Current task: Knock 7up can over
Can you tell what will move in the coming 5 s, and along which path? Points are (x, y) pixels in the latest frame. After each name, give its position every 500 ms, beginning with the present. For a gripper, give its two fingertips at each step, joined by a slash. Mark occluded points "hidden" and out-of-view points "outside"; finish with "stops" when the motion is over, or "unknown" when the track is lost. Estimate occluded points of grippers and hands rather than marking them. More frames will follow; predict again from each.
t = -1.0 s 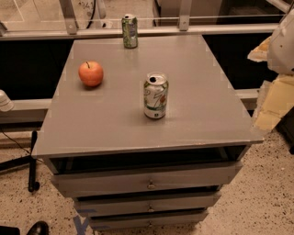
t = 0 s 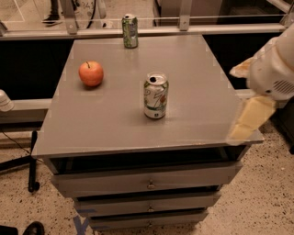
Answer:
white and green 7up can: (156, 96) (156, 96) (149, 91) (138, 84) (127, 76) (132, 73) (137, 69) (144, 65) (154, 62) (147, 61) (139, 61)
robot gripper with yellow fingers: (231, 141)/(230, 73) (189, 129)/(198, 71) (160, 113)/(176, 61) (136, 94)/(157, 47) (113, 75)/(139, 32) (127, 76)/(150, 32) (142, 76)/(161, 33) (154, 79)/(168, 37) (160, 86)/(169, 47) (161, 88)/(169, 51) (161, 90)/(168, 54)

